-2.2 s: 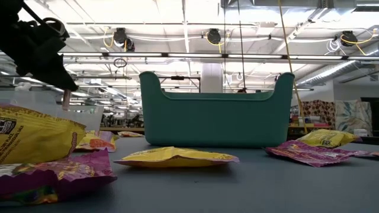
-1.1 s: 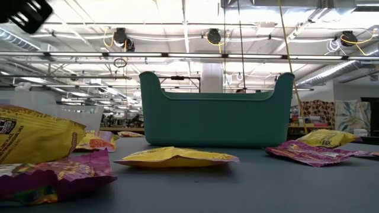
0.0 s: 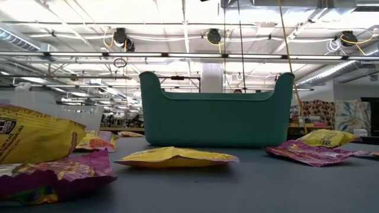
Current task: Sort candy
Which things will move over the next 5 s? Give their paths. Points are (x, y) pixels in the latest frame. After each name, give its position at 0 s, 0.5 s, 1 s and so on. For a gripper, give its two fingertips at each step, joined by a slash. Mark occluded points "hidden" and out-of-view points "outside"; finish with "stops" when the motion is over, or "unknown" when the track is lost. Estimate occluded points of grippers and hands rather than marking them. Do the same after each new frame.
robot's left gripper: outside outside outside outside outside outside outside outside (60, 4)/(58, 1) outside outside
robot's right gripper: outside/(202, 2) (198, 1)/(199, 6) outside outside outside outside outside outside/(200, 10) outside/(204, 5) outside outside

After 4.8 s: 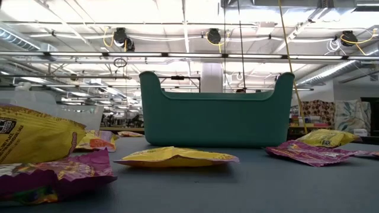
small brown wrapped candy: hidden (243, 8) (201, 4) (155, 3) (143, 4) (144, 4) (144, 3) (143, 1) hidden hidden (105, 55)
robot's left gripper: outside outside outside (159, 0)/outside outside outside outside outside outside outside (116, 58)/(116, 54)
robot's right gripper: outside (329, 19)/(319, 18) outside outside outside (240, 2)/(239, 3) (240, 2)/(239, 3) (240, 2)/(239, 2) (240, 2)/(239, 3) (240, 2)/(239, 3) (237, 16)/(237, 16)

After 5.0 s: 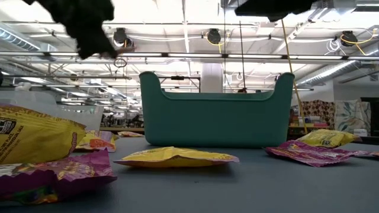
small brown wrapped candy: (105, 55) (59, 81) hidden hidden hidden hidden hidden hidden hidden hidden hidden
robot's left gripper: (116, 58)/(116, 54) (67, 85)/(70, 84) (61, 103)/(63, 102) (77, 90)/(82, 85) (117, 62)/(122, 60) (113, 108)/(120, 109) (119, 121)/(125, 123) (120, 122)/(127, 123) (119, 133)/(125, 134) (122, 134)/(122, 134) (135, 102)/(136, 102)
robot's right gripper: (237, 16)/(237, 16) (228, 18)/(228, 18) (232, 13)/(232, 14) (231, 11)/(231, 11) (225, 23)/(225, 23) (219, 31)/(219, 31) (219, 31)/(219, 31) (218, 39)/(218, 39) stops

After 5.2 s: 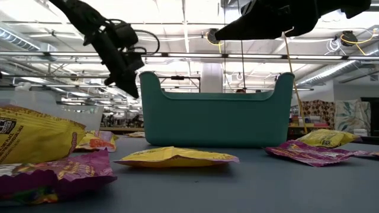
yellow and pink candy packet: (138, 135) (138, 135) (139, 133) (140, 131) (143, 95) (153, 55) (154, 50) (159, 43) (162, 36) (161, 32) (161, 31)
robot's left gripper: (137, 97)/(137, 97) (132, 125)/(138, 125) (135, 136)/(142, 136) (139, 134)/(139, 134) (145, 97)/(145, 97) (155, 51)/(155, 51) (159, 41)/(159, 41) (164, 32)/(164, 33) (163, 33)/(163, 33) stops
robot's right gripper: (217, 37)/(217, 37) (217, 39)/(217, 39) (216, 41)/(216, 41) (216, 43)/(216, 43) (216, 44)/(216, 44) stops

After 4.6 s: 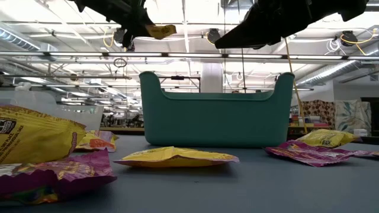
yellow and pink candy packet: (161, 31) (161, 31) (162, 31) (166, 40) (172, 52) (179, 68) (187, 93) hidden hidden hidden hidden
robot's left gripper: (162, 35)/(162, 35) (162, 35)/(163, 34) (164, 33)/(164, 32) (169, 41)/(169, 41) (178, 52)/(178, 52) (178, 66)/(178, 66) (186, 91)/(187, 91) (180, 97)/(185, 96) (183, 66)/(187, 63) (186, 58)/(188, 53) (182, 48)/(184, 41)
robot's right gripper: (217, 46)/(217, 46) (217, 46)/(217, 46) (217, 46)/(217, 46) (212, 33)/(212, 34) (213, 36)/(213, 36) (218, 45)/(218, 45) (218, 46)/(218, 46) (218, 46)/(219, 45) (253, 2)/(253, 2) (331, 40)/(330, 40) (378, 101)/(366, 102)

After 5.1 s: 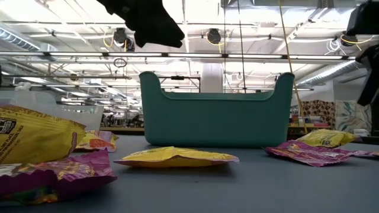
yellow candy bag: (327, 139) (327, 139) (326, 139) (325, 87) (323, 46) hidden (297, 8) hidden hidden hidden hidden
robot's left gripper: (181, 45)/(183, 38) (178, 39)/(180, 31) (177, 36)/(178, 28) (177, 37)/(177, 28) (175, 38)/(176, 30) (180, 32)/(180, 24) (185, 28)/(187, 19) (185, 28)/(187, 20) (185, 29)/(187, 21) stops
robot's right gripper: (375, 110)/(362, 107) (359, 144)/(349, 132) (346, 150)/(341, 142) (341, 125)/(341, 125) (324, 38)/(324, 38) outside (304, 5)/(304, 5) outside outside outside outside

